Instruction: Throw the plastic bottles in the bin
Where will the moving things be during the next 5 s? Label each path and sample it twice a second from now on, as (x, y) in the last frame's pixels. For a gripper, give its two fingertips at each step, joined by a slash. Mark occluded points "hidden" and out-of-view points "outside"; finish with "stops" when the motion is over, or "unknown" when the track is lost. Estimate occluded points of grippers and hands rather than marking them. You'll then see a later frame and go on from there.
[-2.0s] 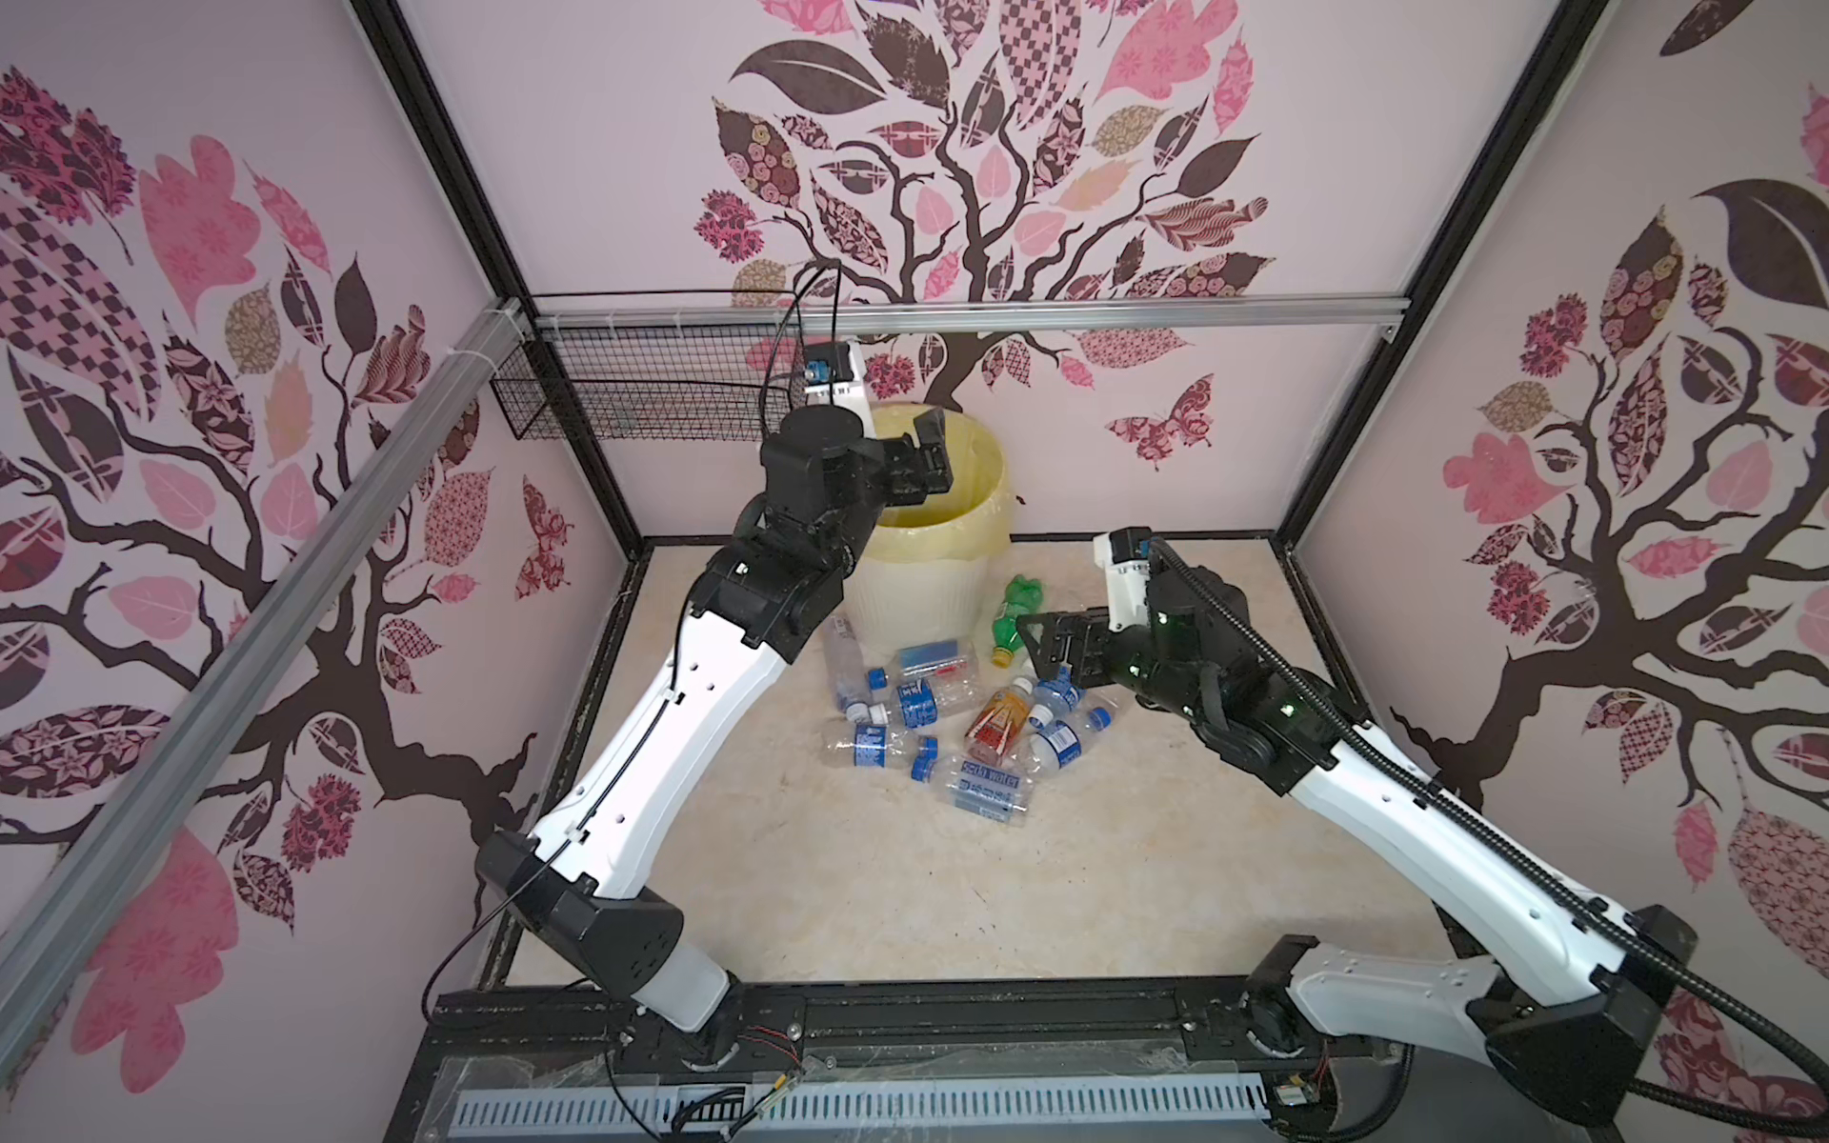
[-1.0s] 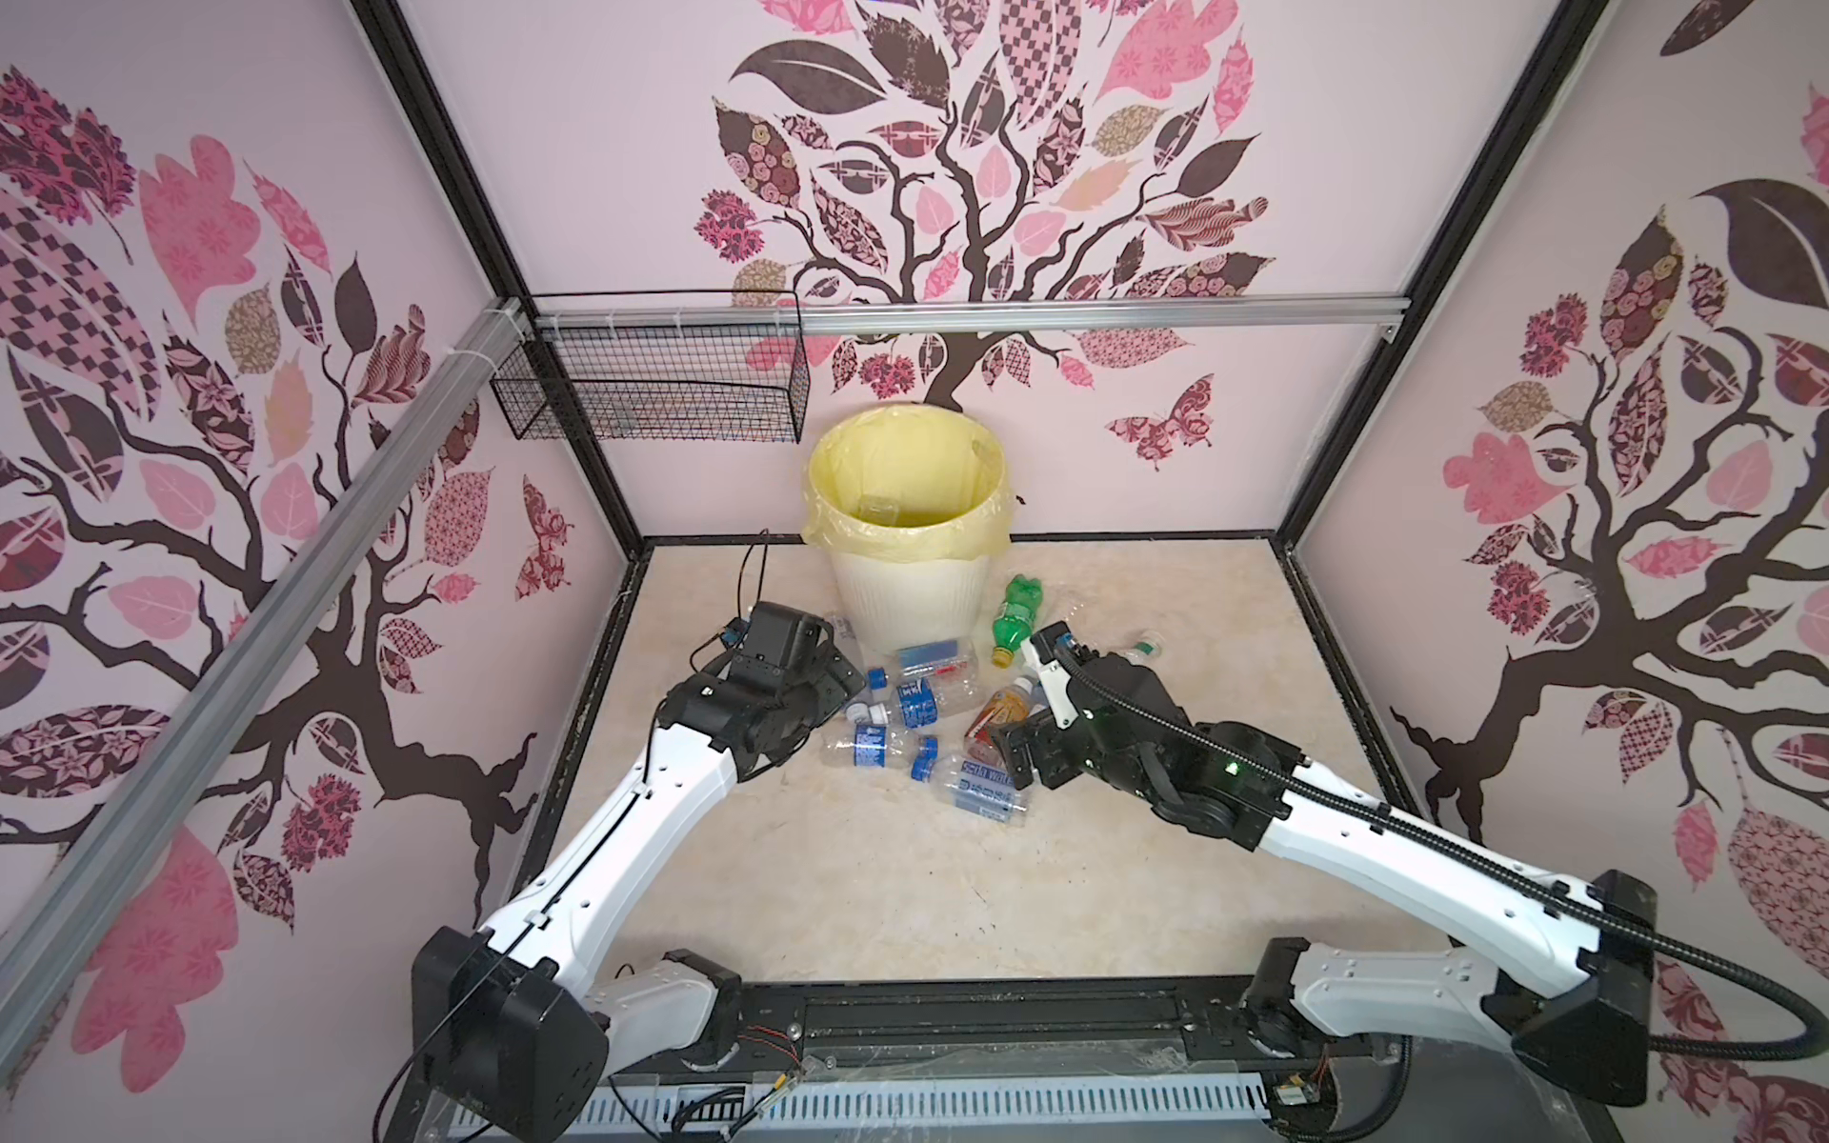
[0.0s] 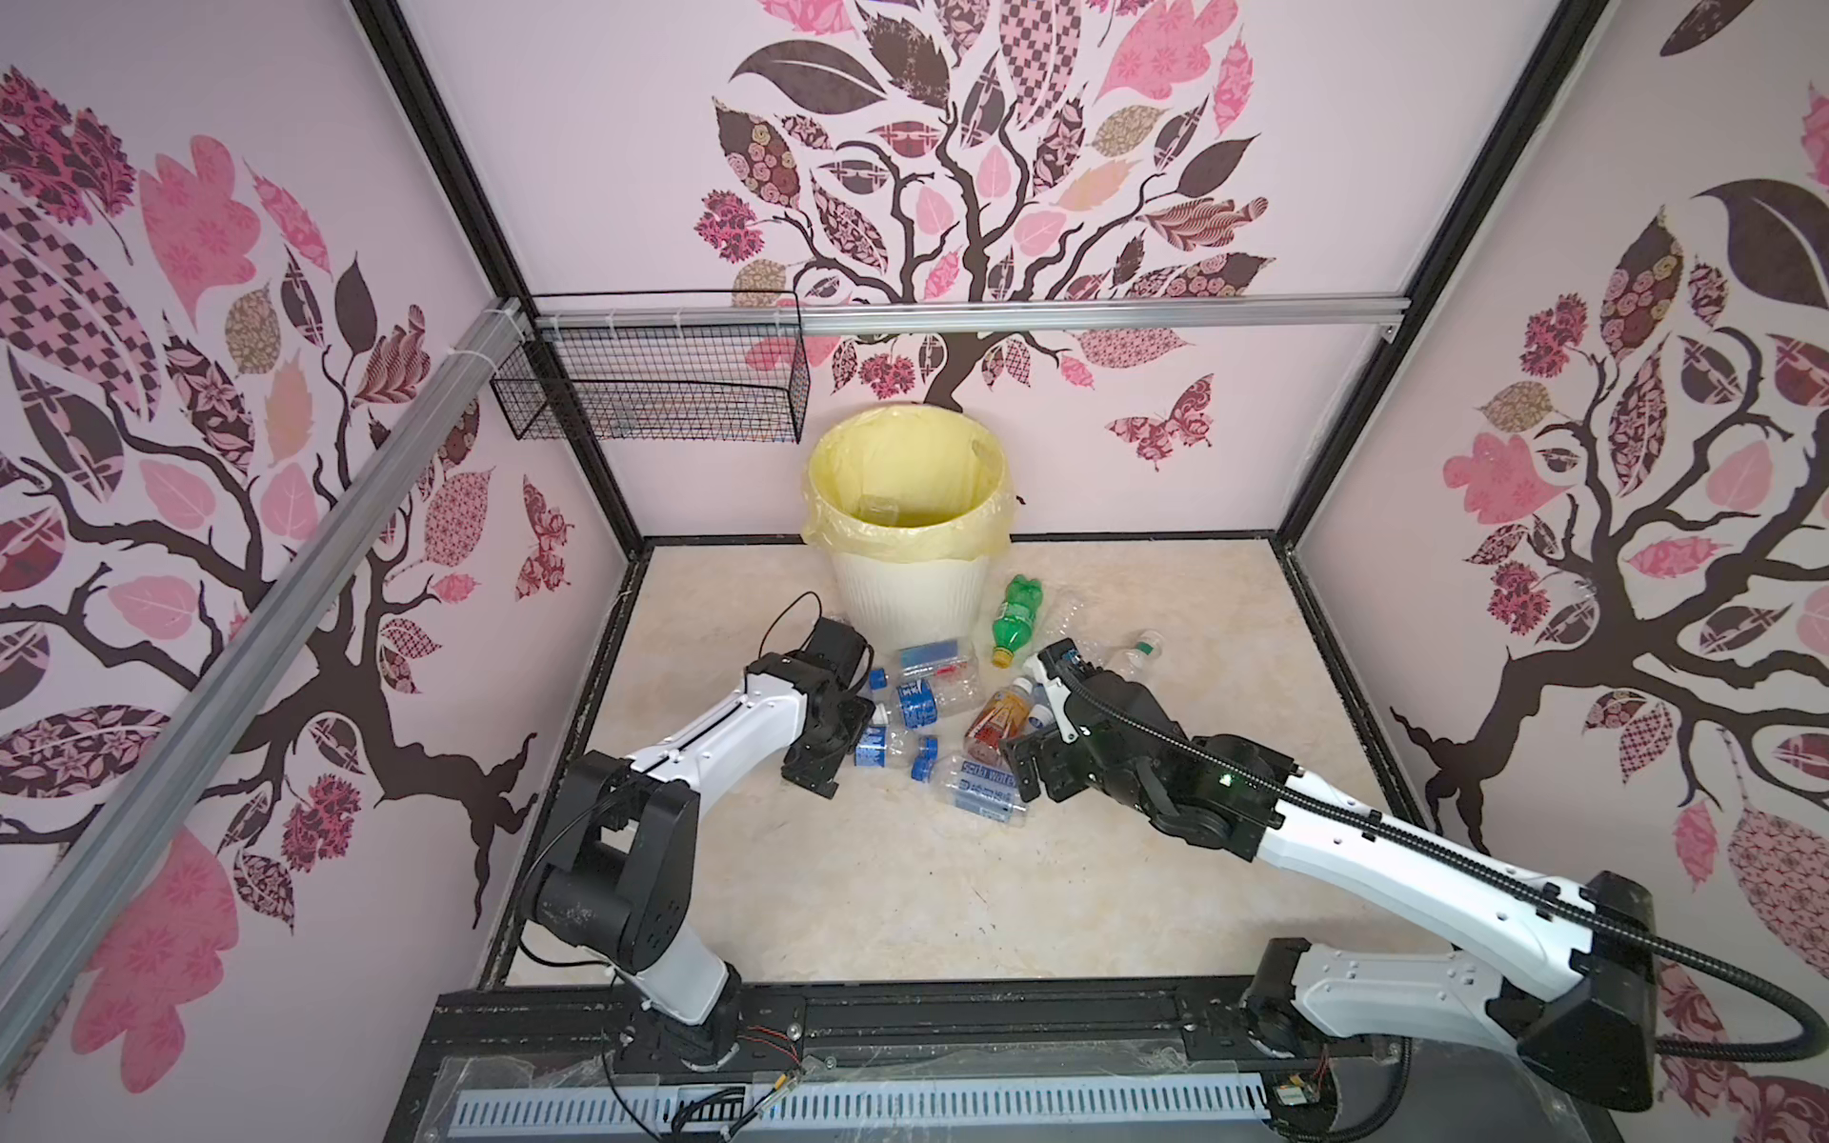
robot's left gripper: (829, 784)/(856, 729) (828, 778)/(852, 724) (825, 782)/(846, 733) (816, 796)/(839, 744) (836, 806)/(861, 751) (828, 792)/(851, 738) (814, 774)/(847, 719) (851, 813)/(875, 750) (865, 807)/(879, 745) (850, 802)/(858, 746) (849, 810)/(857, 754)

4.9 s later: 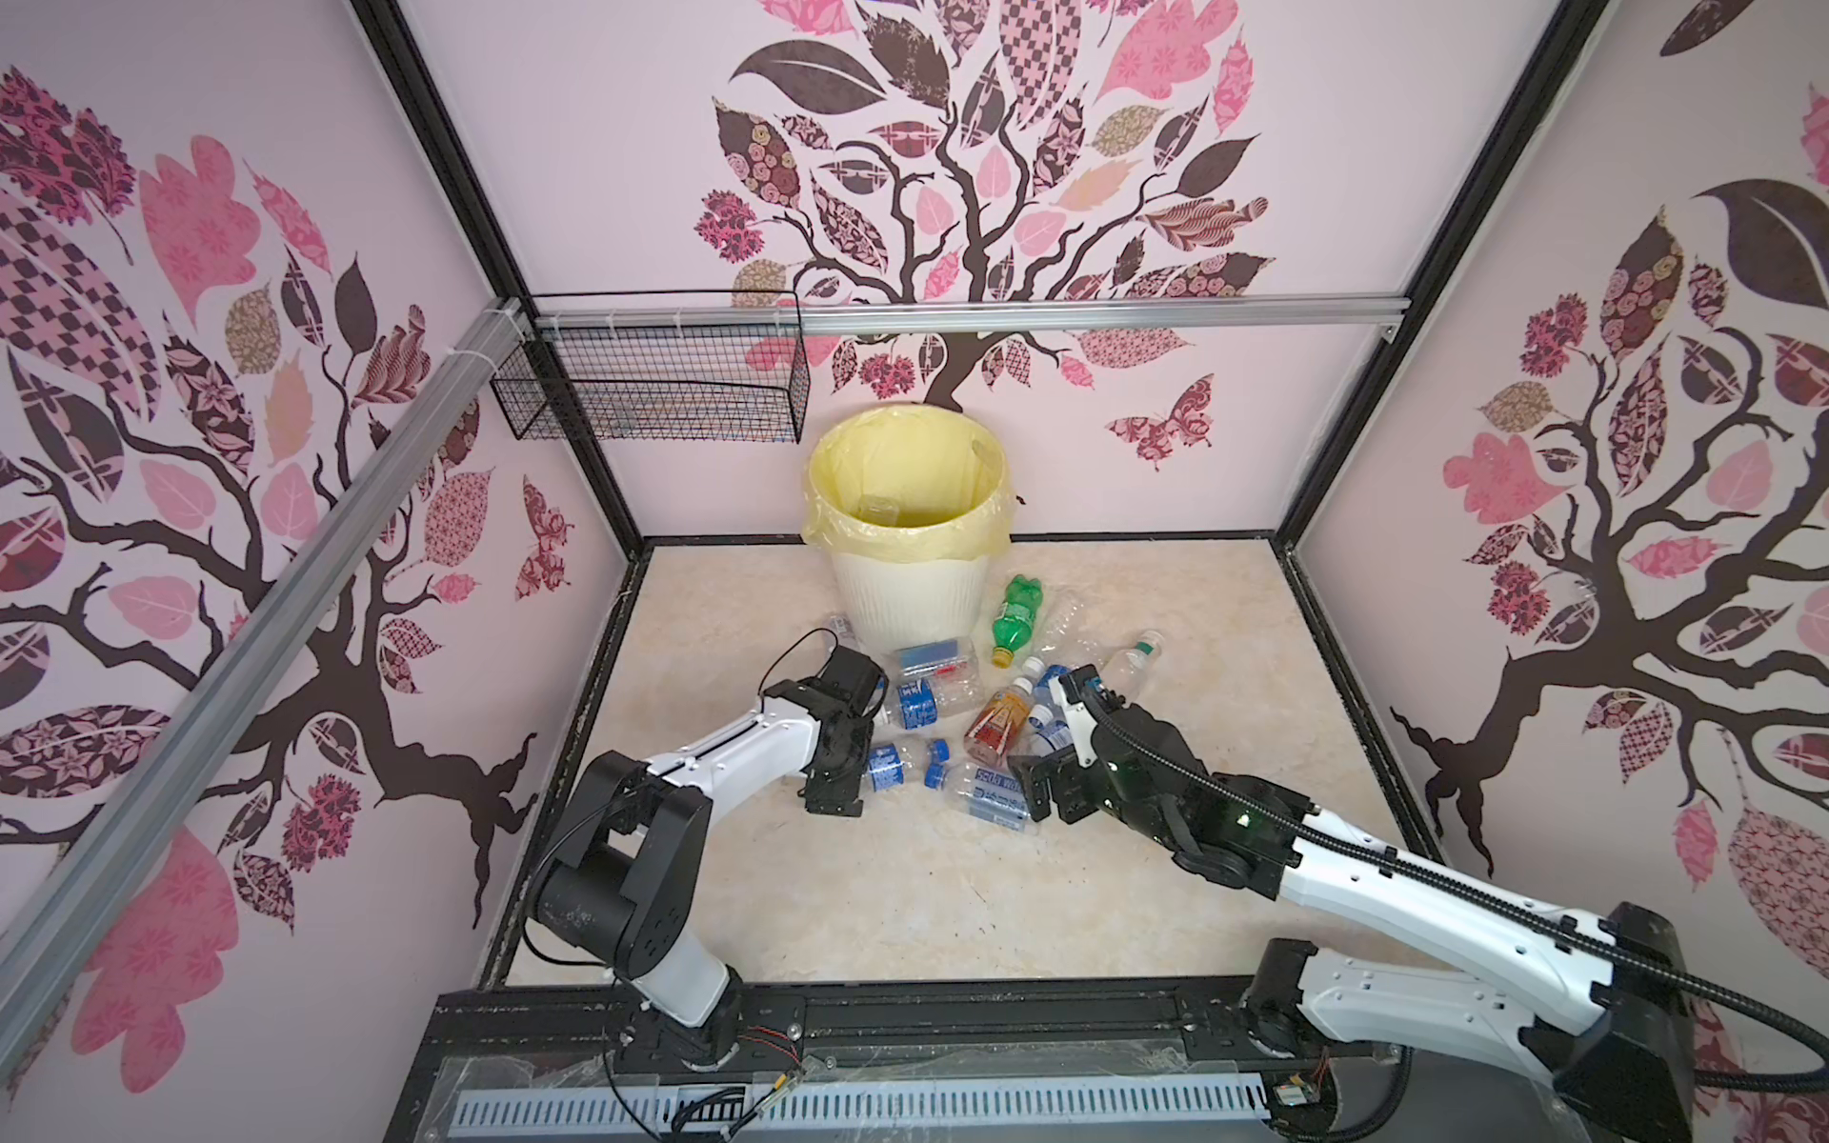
Pepsi bottle with blue label: (889, 763) (889, 766) (886, 763) (886, 760) (886, 758) (876, 757) (860, 757) (892, 691) (926, 632) (960, 617) (959, 601)
robot's left gripper: (849, 808)/(857, 752) (849, 814)/(857, 762) (845, 802)/(853, 745) (846, 788)/(854, 730) (851, 786)/(858, 737) (847, 782)/(853, 741) (823, 776)/(836, 737) (819, 702)/(843, 668) (885, 613)/(916, 591) (919, 604)/(950, 585) (915, 602)/(949, 581)
robot's right gripper: (1007, 763)/(1074, 732) (1007, 766)/(1073, 734) (1001, 767)/(1067, 734) (1004, 762)/(1070, 730) (1005, 762)/(1070, 730) (1005, 762)/(1071, 730) (998, 765)/(1063, 732) (965, 740)/(1026, 704) (955, 683)/(1012, 653) (947, 655)/(993, 632) (942, 651)/(973, 636)

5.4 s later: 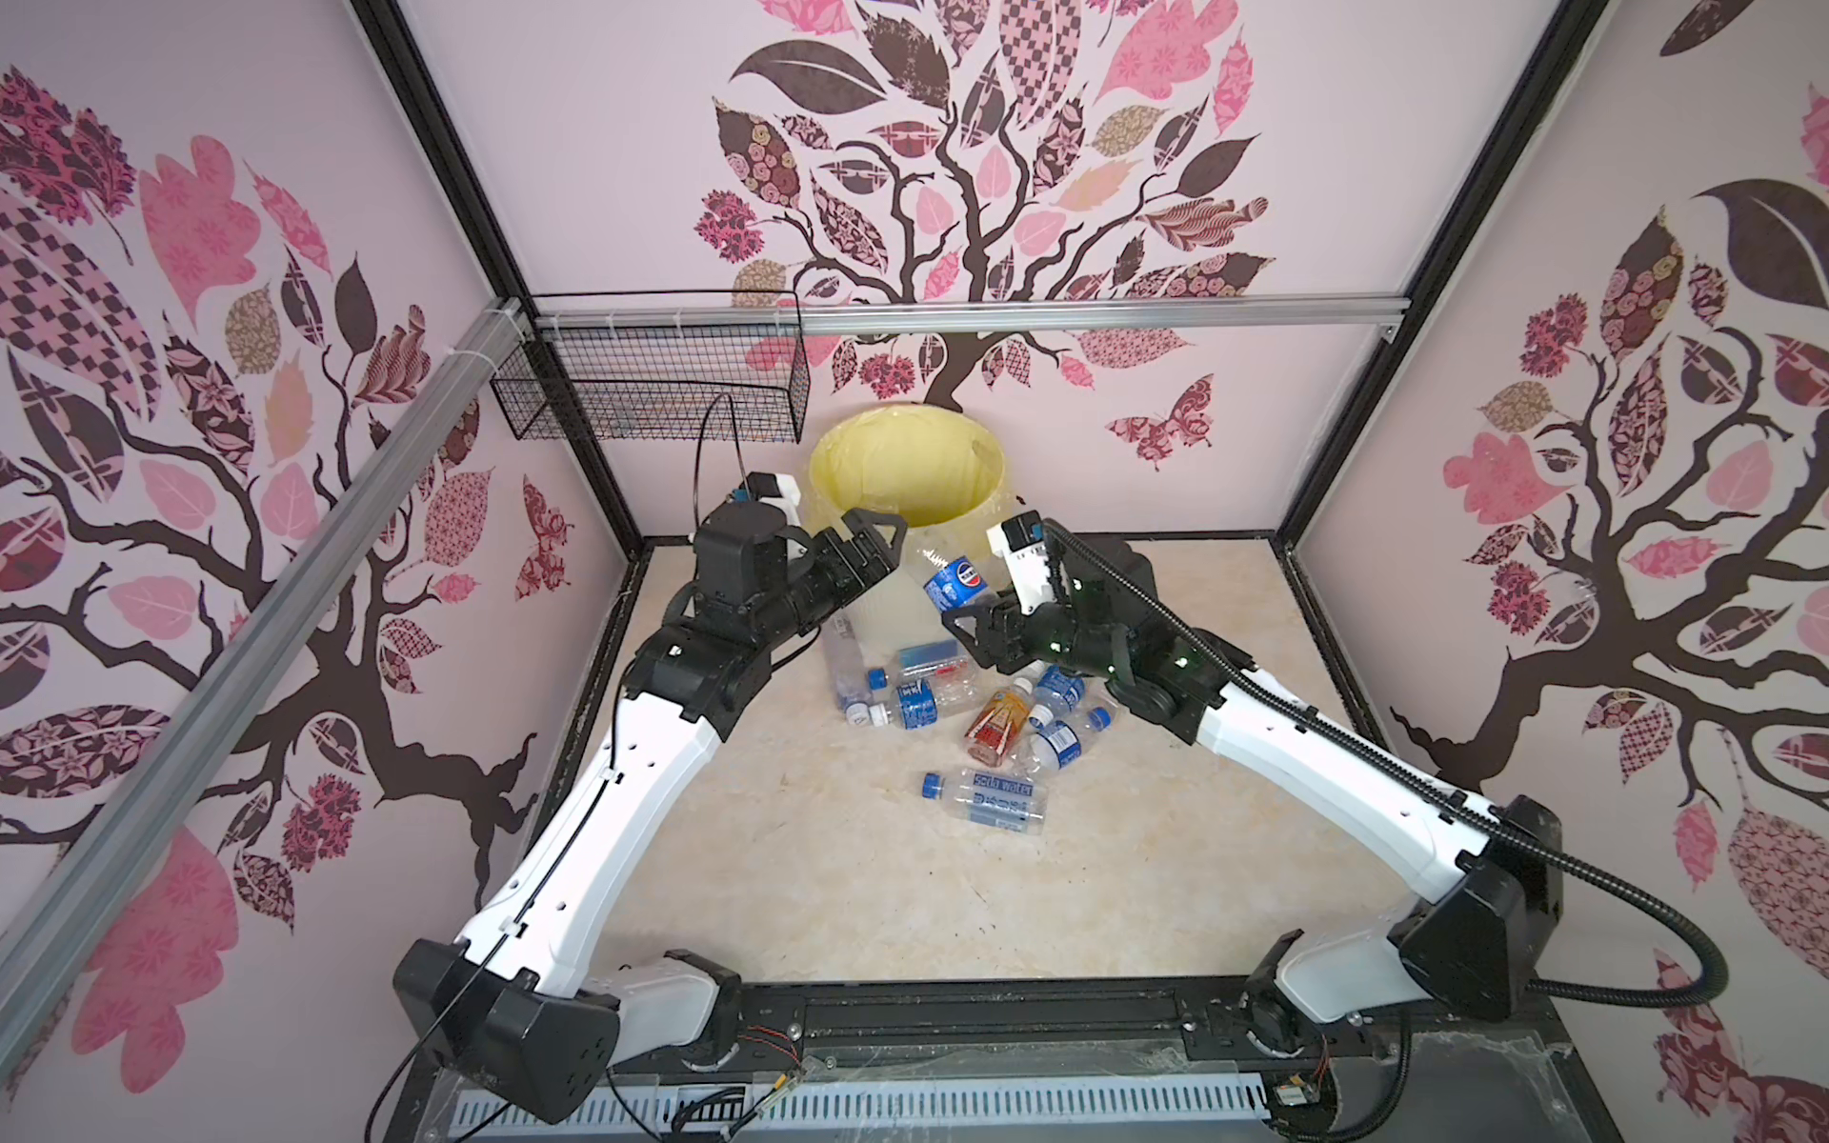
Pepsi bottle with blue label: (957, 589) (1007, 373) hidden hidden hidden hidden hidden hidden hidden hidden hidden
robot's left gripper: (854, 564)/(904, 524) (821, 507)/(886, 486) (793, 515)/(868, 500) (789, 557)/(863, 543) (829, 629)/(892, 607) (859, 698)/(912, 672) (858, 740)/(911, 720) (856, 737)/(899, 709) stops
robot's right gripper: (945, 618)/(976, 604) (1019, 400)/(1063, 389) (916, 393)/(980, 381) (932, 387)/(1005, 376) (1000, 527)/(1072, 513) (1018, 744)/(1082, 718) (1018, 806)/(1079, 779) (1007, 813)/(1067, 785) (978, 825)/(1036, 792) (970, 844)/(1021, 810) (958, 833)/(1001, 801)

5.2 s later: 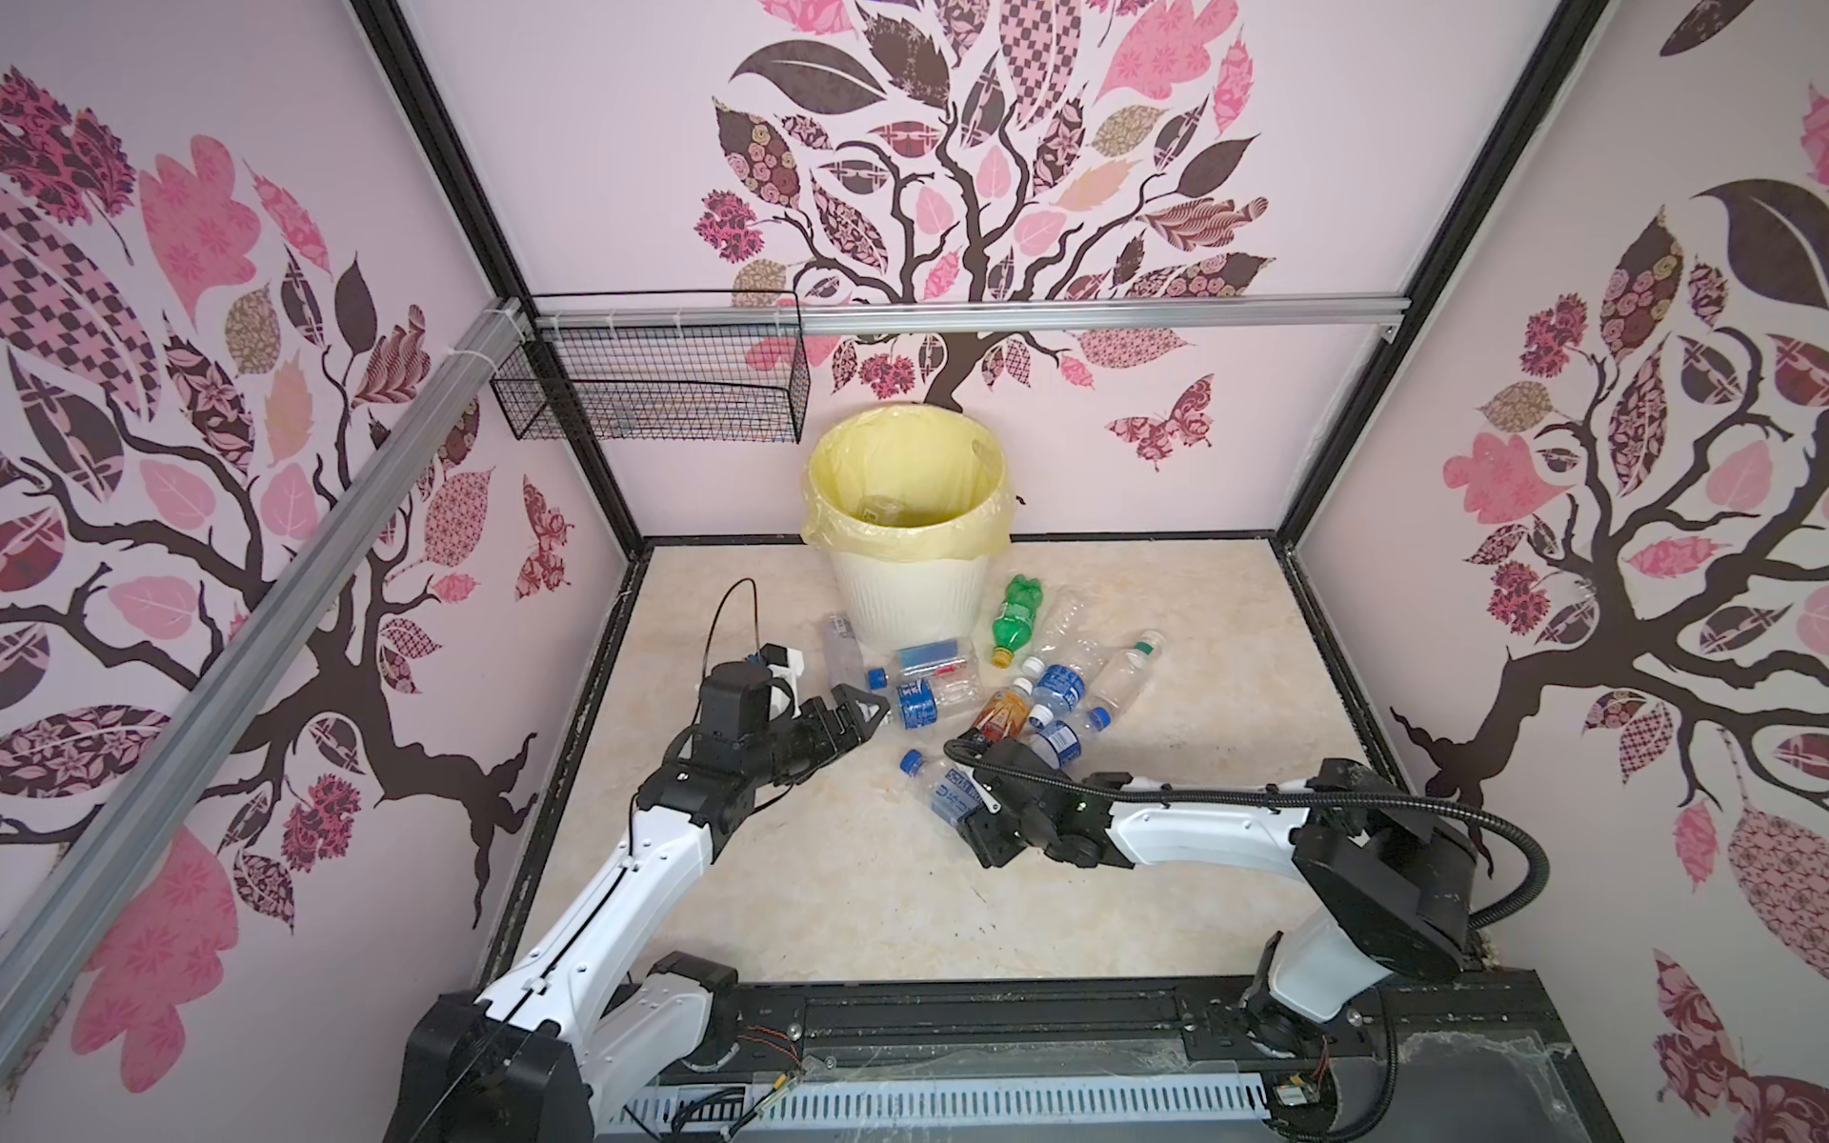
blue-capped water bottle: (957, 797) (957, 792) (952, 774) (946, 734) (942, 717) (930, 712) (920, 696) (909, 667) (894, 549) (873, 415) (878, 381)
robot's left gripper: (843, 736)/(889, 706) (836, 748)/(883, 715) (853, 740)/(897, 710) (875, 733)/(922, 705) (898, 718)/(942, 691) (904, 698)/(936, 677) (902, 697)/(926, 682) (879, 644)/(908, 629) (860, 520)/(897, 508) (827, 384)/(873, 375) (818, 283)/(870, 277)
robot's right gripper: (960, 833)/(996, 805) (960, 829)/(991, 806) (955, 813)/(986, 791) (943, 771)/(976, 750) (936, 756)/(969, 737) (928, 758)/(961, 738) (920, 763)/(969, 732) (964, 711)/(1026, 682) (976, 590)/(1048, 562) (973, 490)/(1051, 473) (987, 465)/(1063, 452)

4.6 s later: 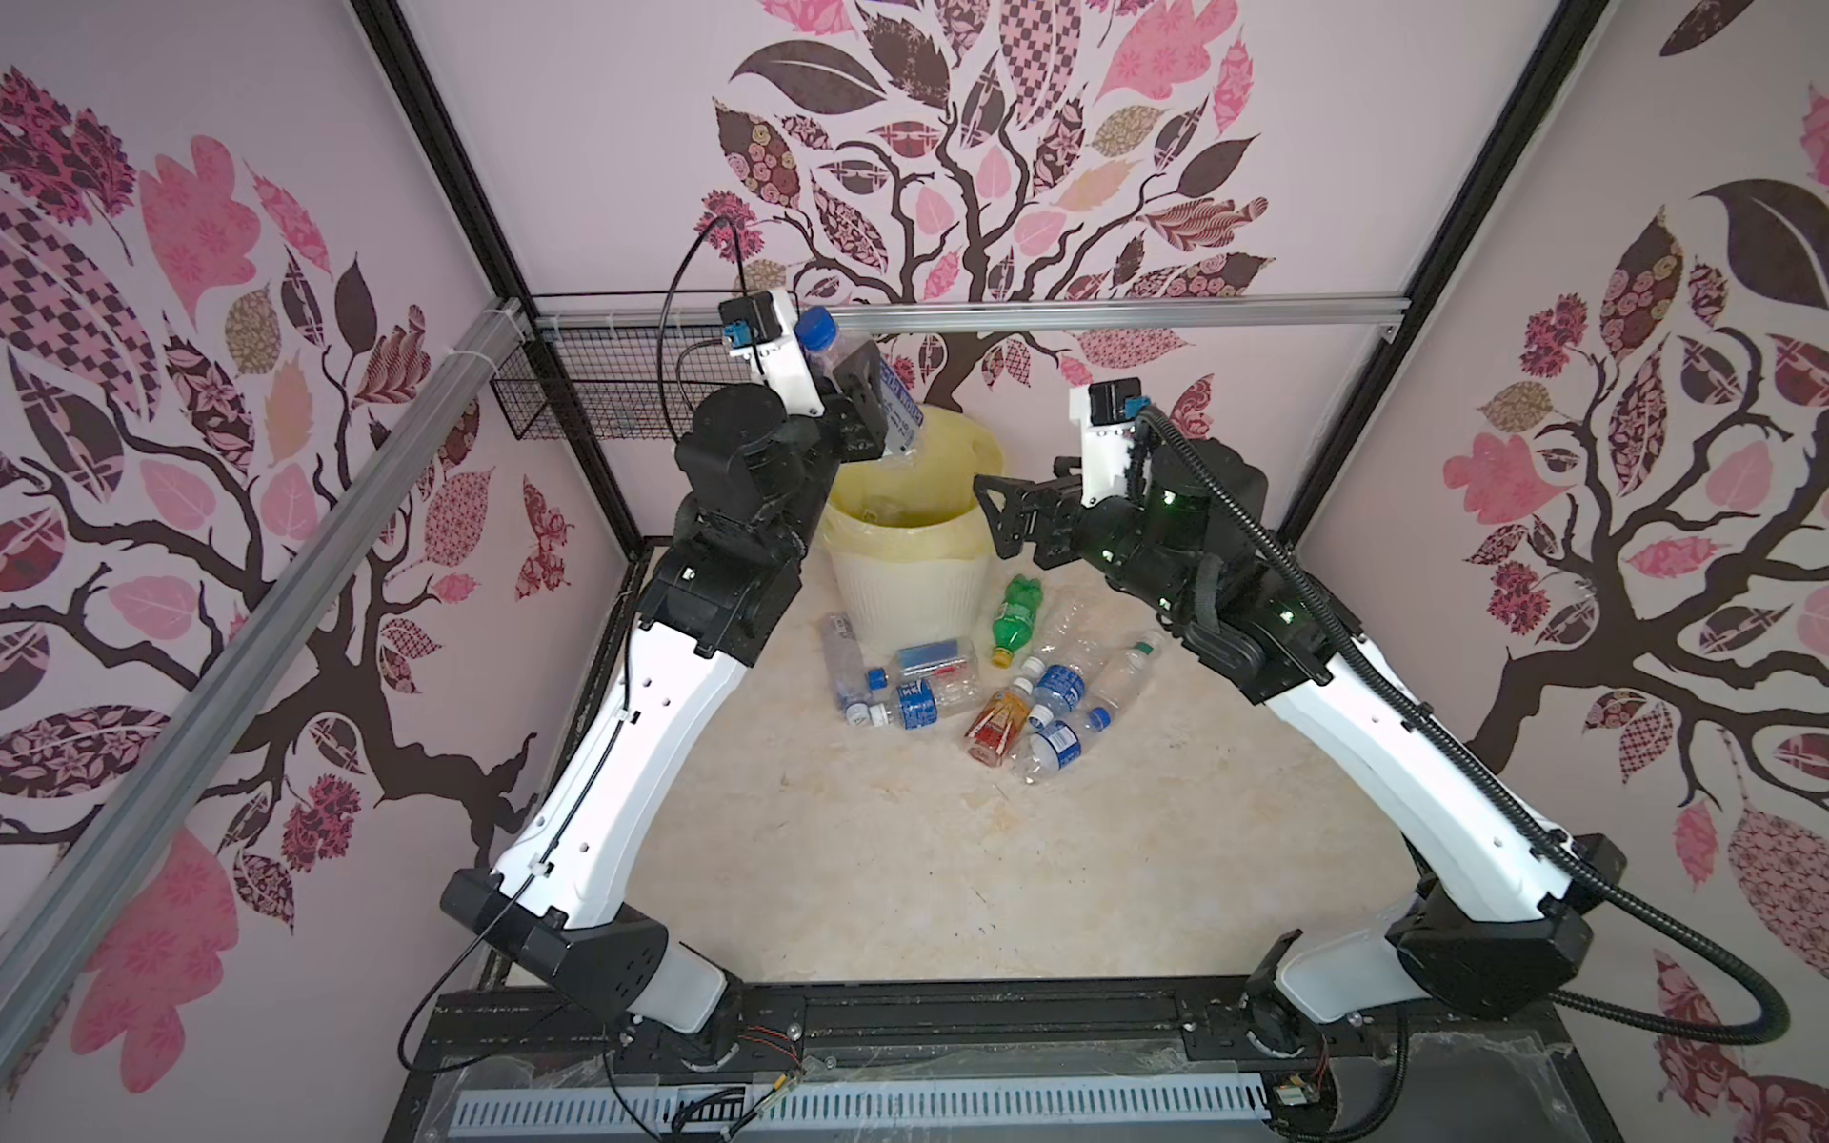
blue-capped water bottle: (869, 389) (881, 379) (926, 497) hidden hidden hidden hidden hidden hidden hidden hidden
robot's left gripper: (821, 355)/(869, 347) (833, 296)/(885, 289) (855, 401)/(931, 389) (847, 393)/(925, 380) (823, 429)/(903, 415) (775, 590)/(848, 567) (787, 667)/(851, 643) (814, 684)/(861, 660) (827, 694)/(856, 677) stops
robot's right gripper: (977, 481)/(1054, 464) (989, 464)/(1064, 452) (984, 473)/(1055, 463) (983, 478)/(1054, 469) (976, 510)/(1044, 503) (946, 626)/(1011, 611) (946, 675)/(1010, 656) (951, 683)/(1014, 665) (951, 682)/(1015, 663) (940, 646)/(1005, 636) (947, 656)/(1014, 650)

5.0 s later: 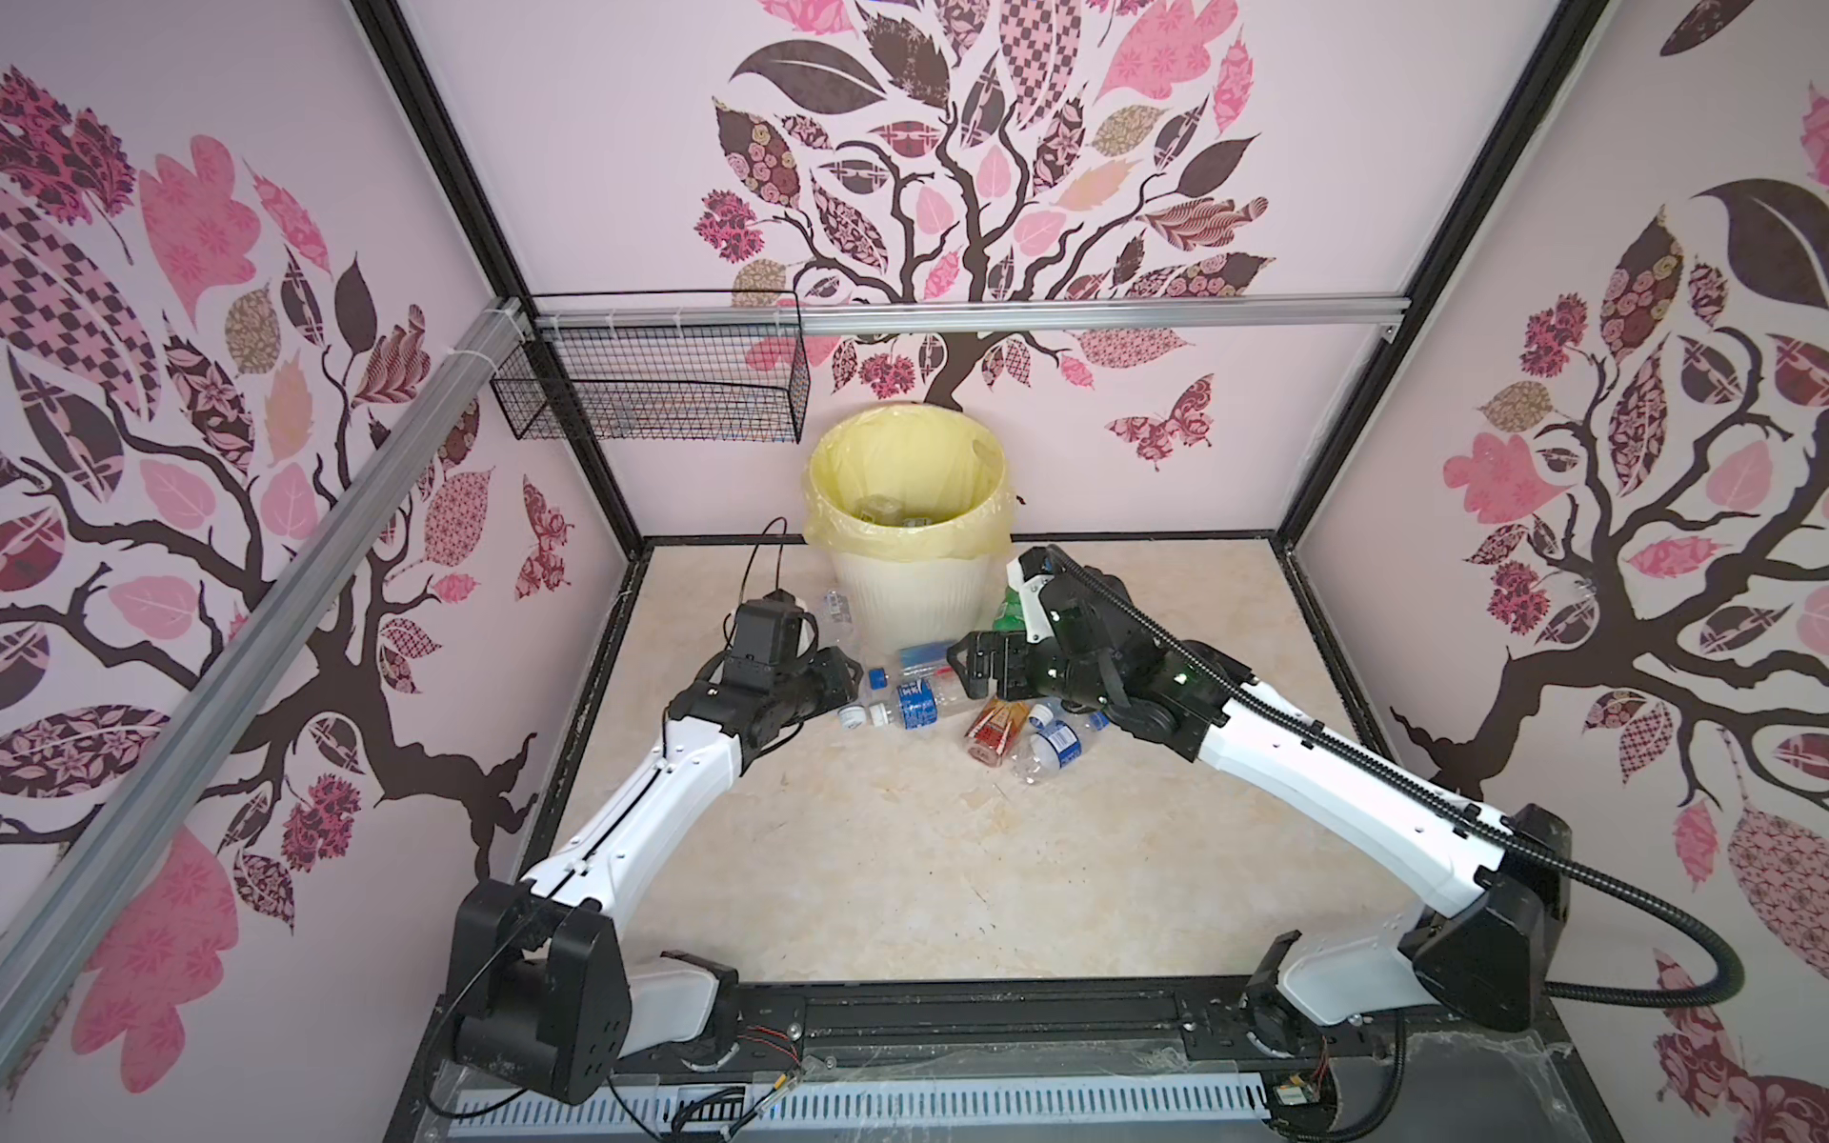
clear bottle with white cap: (840, 654) (869, 662) (889, 694) (906, 701) (910, 698) (926, 662) (1000, 500) (1075, 337) (957, 423) hidden hidden
robot's left gripper: (835, 682)/(861, 672) (867, 691)/(894, 687) (878, 725)/(904, 723) (895, 735)/(923, 736) (901, 726)/(930, 728) (886, 723)/(936, 726) (853, 676)/(930, 685) (863, 602)/(946, 617) (821, 584)/(908, 594) (793, 629)/(877, 629) (805, 689)/(883, 681)
robot's right gripper: (947, 656)/(1014, 650) (940, 617)/(1001, 618) (916, 639)/(968, 643) (909, 644)/(953, 650) (893, 659)/(926, 664) (897, 654)/(923, 657) (967, 510)/(999, 510) (1060, 305)/(1111, 304) (934, 326)/(1004, 324) (917, 375)/(991, 379) (979, 529)/(1050, 525)

